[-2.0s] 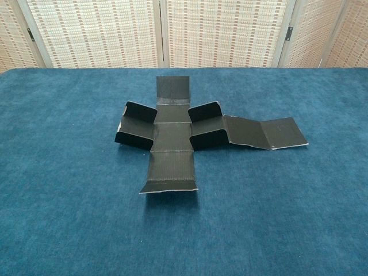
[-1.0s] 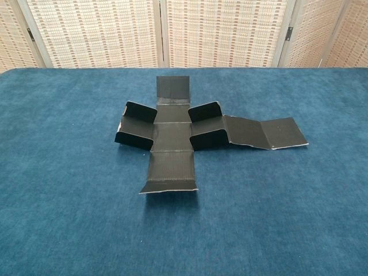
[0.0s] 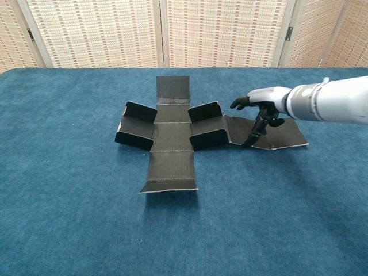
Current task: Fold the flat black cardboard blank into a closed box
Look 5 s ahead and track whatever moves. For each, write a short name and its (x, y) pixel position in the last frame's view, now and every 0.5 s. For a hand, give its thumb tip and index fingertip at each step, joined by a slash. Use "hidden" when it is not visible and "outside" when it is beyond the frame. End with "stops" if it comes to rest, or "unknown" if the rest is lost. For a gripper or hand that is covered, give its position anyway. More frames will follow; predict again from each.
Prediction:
black cardboard box: (193, 133) (193, 133) (189, 137) (180, 149) (177, 161) (175, 163) (174, 164) (179, 166) (182, 165) (176, 159) (173, 154)
left robot hand: outside outside outside outside (49, 149)/(71, 97) (83, 161)/(106, 106) (106, 165)/(127, 107) (119, 166)/(138, 108) (128, 173)/(146, 118) (134, 180)/(147, 131) (138, 179)/(148, 137)
right robot hand: (242, 146)/(231, 107) (243, 150)/(232, 111) (238, 149)/(228, 115) (231, 150)/(217, 118) (228, 154)/(211, 121) (225, 156)/(207, 122) (217, 152)/(194, 118) (213, 140)/(177, 109) (208, 134)/(161, 108) (201, 132)/(149, 112) (197, 126)/(143, 105)

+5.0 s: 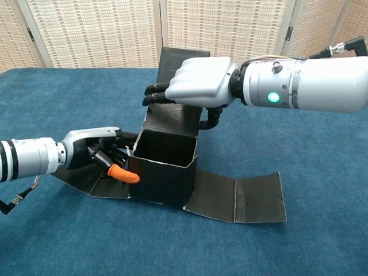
black cardboard box: (173, 154) (161, 144) (132, 106) (102, 52) (93, 31) (98, 44) (103, 61) (106, 72) (109, 83) (117, 96) (133, 116)
left robot hand: (138, 179)/(148, 137) (121, 166)/(131, 125) (86, 116)/(108, 97) (57, 51)/(87, 55) (47, 24)/(82, 40) (56, 47)/(87, 50) (72, 80)/(94, 67) (81, 99)/(99, 76) (88, 120)/(107, 86) (100, 139)/(117, 97) (109, 154)/(125, 107)
right robot hand: (197, 126)/(143, 105) (218, 123)/(163, 81) (285, 93)/(254, 17) (273, 66)/(256, 0) (210, 40)/(187, 0) (167, 26)/(145, 0) (159, 34)/(134, 0) (160, 36)/(131, 0) (163, 55)/(128, 0) (167, 92)/(117, 3) (171, 126)/(119, 48)

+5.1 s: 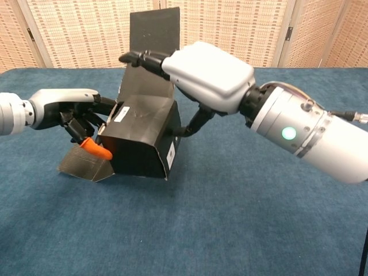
black cardboard box: (137, 120) (143, 132) (141, 137) (137, 141) (136, 143) stops
left robot hand: (111, 157)/(127, 109) (117, 166)/(132, 121) (118, 167)/(132, 125) (115, 167)/(129, 126) (115, 169)/(129, 127) (115, 171)/(130, 129) (116, 173)/(130, 130) (115, 174)/(130, 131) (113, 175)/(128, 132) stops
right robot hand: (171, 133)/(120, 59) (176, 155)/(126, 93) (174, 158)/(127, 103) (168, 153)/(128, 111) (165, 154)/(128, 122) (167, 154)/(134, 126) (171, 152)/(152, 127) (167, 155)/(147, 128) (167, 155)/(144, 127) (173, 156)/(134, 124) (165, 159)/(134, 132)

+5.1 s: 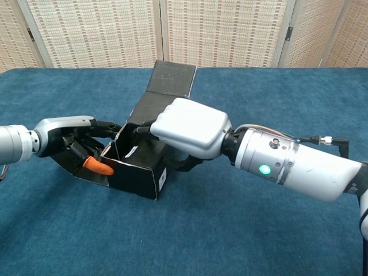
black cardboard box: (136, 143) (138, 143) (140, 142) (140, 142) (147, 141) (160, 139) (159, 138) (148, 135) (131, 134) (130, 136) (126, 135)
left robot hand: (112, 172)/(127, 131) (116, 171)/(129, 132) (119, 170)/(131, 134) (119, 171)/(130, 134) (118, 172)/(131, 134) (108, 168)/(124, 123) (88, 159)/(103, 100) (72, 156)/(89, 94) (66, 156)/(82, 95) (62, 157)/(79, 97) (55, 159)/(73, 99)
right robot hand: (162, 160)/(134, 134) (163, 161)/(135, 140) (169, 167)/(142, 149) (169, 168)/(146, 152) (177, 164)/(143, 144) (205, 160)/(158, 116) (227, 166)/(197, 106) (207, 172)/(194, 121) (175, 161)/(171, 116) (166, 170)/(171, 123) (145, 167)/(162, 120)

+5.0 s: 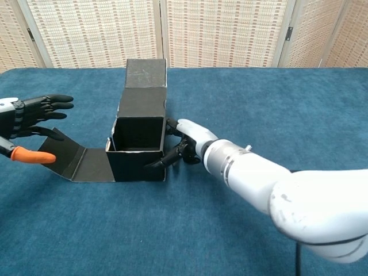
black cardboard box: (126, 135) (127, 91) (128, 56) (137, 74) (145, 99) (143, 113) (148, 126) (154, 145) (156, 151) (155, 154) (152, 155)
left robot hand: (55, 159)/(73, 99) (34, 140)/(51, 116) (65, 185)/(102, 144) (68, 147)/(101, 99) (68, 101)/(94, 51) (93, 113)/(118, 73) (110, 142)/(134, 114) (122, 171)/(144, 149) (128, 187)/(151, 161) (127, 192)/(145, 168) (125, 192)/(141, 170)
right robot hand: (145, 167)/(162, 120) (133, 120)/(157, 87) (141, 76)/(167, 59) (154, 96)/(175, 74) (162, 127)/(179, 95) (155, 147)/(172, 108) (160, 164)/(173, 122) (167, 182)/(177, 136) (168, 191)/(178, 143) (168, 197)/(177, 147) (166, 199)/(176, 146)

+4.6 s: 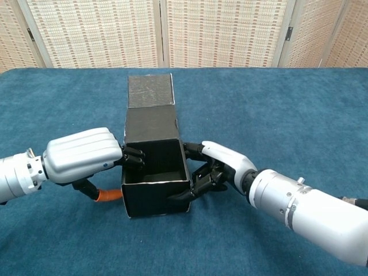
black cardboard box: (154, 155) (152, 155) (153, 142) (150, 132) (151, 133) (154, 140) (155, 143) (155, 143) (155, 143) (151, 137) (145, 117)
left robot hand: (127, 193)/(143, 169) (125, 192)/(141, 170) (120, 177)/(141, 147) (102, 150)/(129, 107) (85, 142)/(110, 91) (80, 149)/(103, 96) (81, 169)/(105, 112) (109, 175)/(128, 128) (127, 181)/(140, 132) (131, 173)/(136, 131) (120, 160)/(125, 113)
right robot hand: (167, 198)/(177, 147) (166, 199)/(176, 146) (164, 185)/(177, 135) (159, 172)/(175, 127) (161, 172)/(176, 126) (163, 184)/(181, 130) (181, 190)/(189, 130) (228, 105)/(232, 34) (236, 109)/(241, 43) (248, 134)/(254, 79) (198, 112)/(214, 75)

